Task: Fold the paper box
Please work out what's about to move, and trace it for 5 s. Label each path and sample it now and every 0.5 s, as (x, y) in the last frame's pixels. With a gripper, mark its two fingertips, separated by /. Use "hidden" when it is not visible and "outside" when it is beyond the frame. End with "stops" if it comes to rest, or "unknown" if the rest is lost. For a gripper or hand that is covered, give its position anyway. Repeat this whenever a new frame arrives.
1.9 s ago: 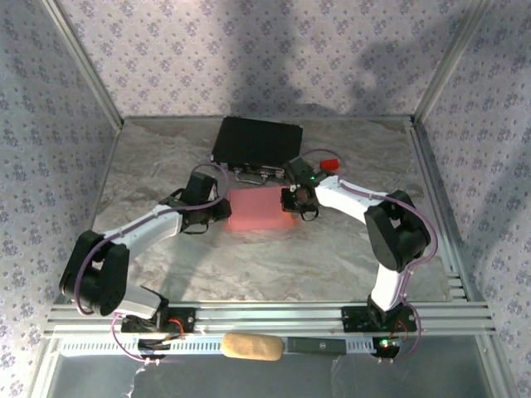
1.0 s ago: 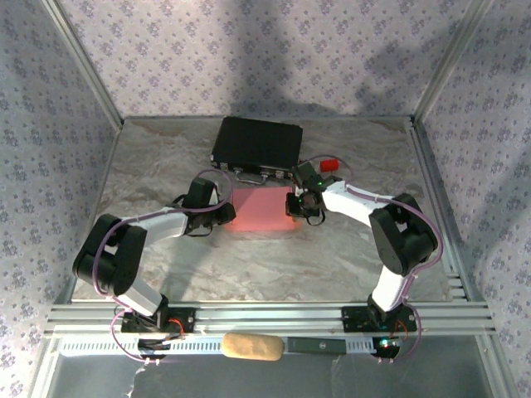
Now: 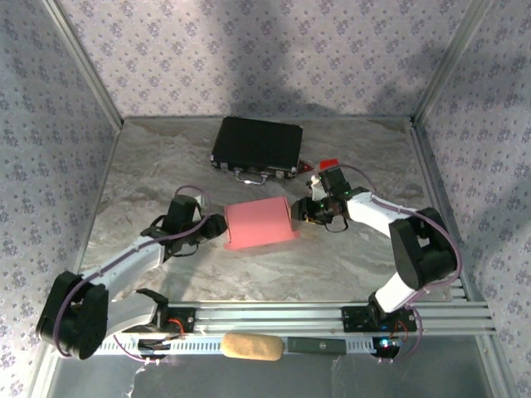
pink paper box: (260, 223) (260, 222) (260, 222) (257, 220) (267, 216) (279, 211) (285, 210) (285, 211) (285, 216) (274, 231) (263, 238)
robot's left gripper: (215, 230)/(226, 225) (224, 230)/(230, 226) (228, 226)/(229, 225) (225, 226)/(225, 225) (217, 230)/(222, 227) (239, 213)/(252, 224) (259, 222)/(265, 238) (264, 220)/(268, 232) (266, 224)/(268, 231) (259, 237)/(260, 243) (248, 241)/(250, 246)
robot's right gripper: (291, 216)/(303, 218) (288, 217)/(298, 221) (286, 215)/(295, 220) (278, 219)/(287, 224) (273, 218)/(277, 221) (291, 206)/(296, 214) (300, 209)/(304, 217) (300, 210)/(304, 218) (305, 204)/(312, 220) (332, 194)/(340, 199) (305, 213)/(315, 209)

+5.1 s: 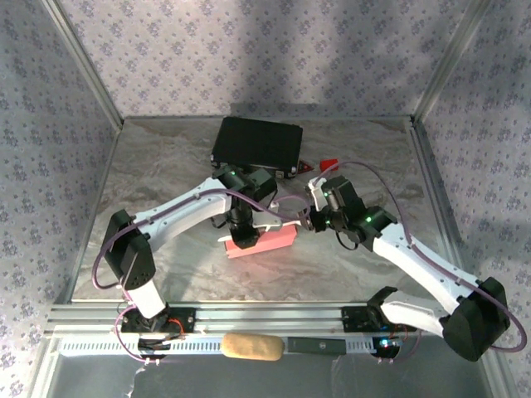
robot's right gripper: (302, 215)/(312, 210) (299, 213)/(308, 208) (296, 219)/(304, 215) (300, 215)/(310, 210) (296, 212)/(304, 208) (293, 216)/(300, 212) (295, 219)/(301, 216) (299, 219)/(300, 218) (295, 217)/(296, 217) stops

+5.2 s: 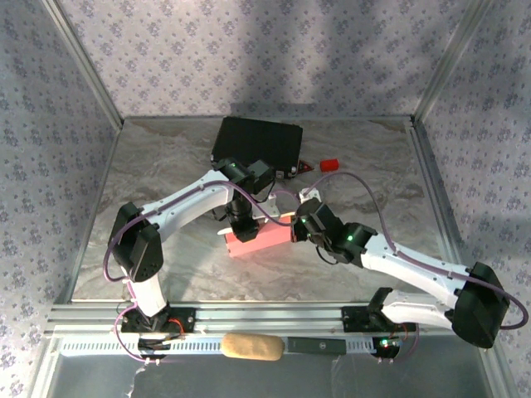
robot's left gripper: (244, 232)/(247, 238) (243, 222)/(248, 233) (233, 202)/(243, 214) (208, 227)/(217, 232) (213, 233)/(220, 237) (218, 235)/(220, 236) (224, 229)/(224, 229) (226, 220)/(226, 220) (227, 218)/(227, 218) stops

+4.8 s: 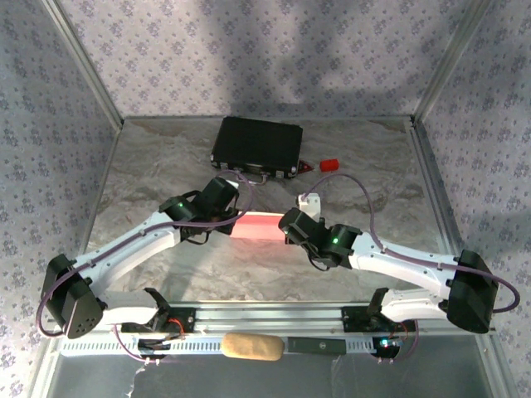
robot's right gripper: (296, 222)/(297, 222) (297, 221)/(297, 221) (297, 221)/(297, 221) (297, 220)/(297, 220) (295, 222)/(300, 222) (288, 229)/(301, 229) (300, 202)/(316, 215) (293, 206)/(300, 227) (291, 203)/(295, 224) (292, 196)/(295, 219) (289, 201)/(292, 218)

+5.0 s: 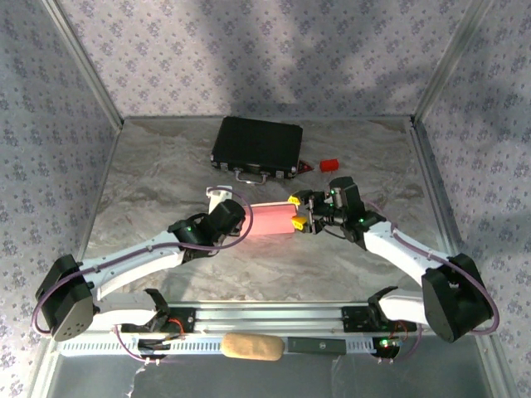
robot's left gripper: (228, 213)/(228, 213) (228, 213)/(228, 213) (228, 213)/(228, 213) (229, 214)/(229, 214) (228, 214)/(228, 214) (228, 214)/(228, 214) (228, 214)/(228, 214) (228, 214)/(229, 214) (229, 215)/(229, 215) (223, 218)/(230, 217) (215, 222)/(230, 221)
robot's right gripper: (289, 201)/(292, 218) (295, 200)/(300, 220) (306, 193)/(320, 203) (298, 198)/(311, 209) (290, 197)/(300, 207) (292, 199)/(298, 206) (292, 201)/(297, 207) (293, 205)/(298, 210) (295, 213)/(298, 215) stops

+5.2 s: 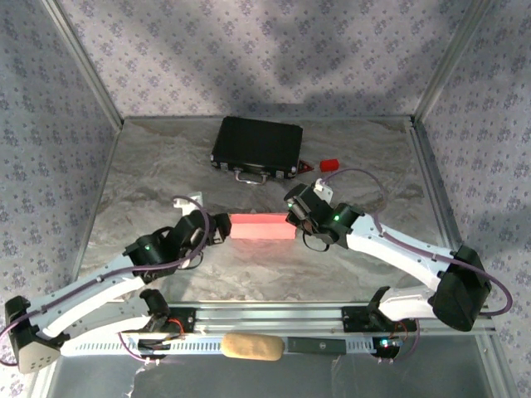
robot's left gripper: (210, 220)/(225, 217) (213, 227)/(226, 213) (226, 227)/(234, 212) (230, 225)/(234, 215) (231, 223)/(232, 219) (231, 221)/(232, 219) (231, 221)/(232, 220) (232, 220)/(232, 219) (232, 220)/(232, 219) (228, 223)/(228, 223) (229, 225)/(229, 225)
robot's right gripper: (296, 213)/(299, 214) (296, 213)/(299, 215) (296, 213)/(299, 215) (296, 213)/(299, 215) (295, 214)/(300, 216) (293, 216)/(306, 222) (297, 221)/(303, 224) (296, 222)/(302, 223) (295, 222)/(300, 222) (291, 226)/(306, 225) (285, 228)/(296, 247)

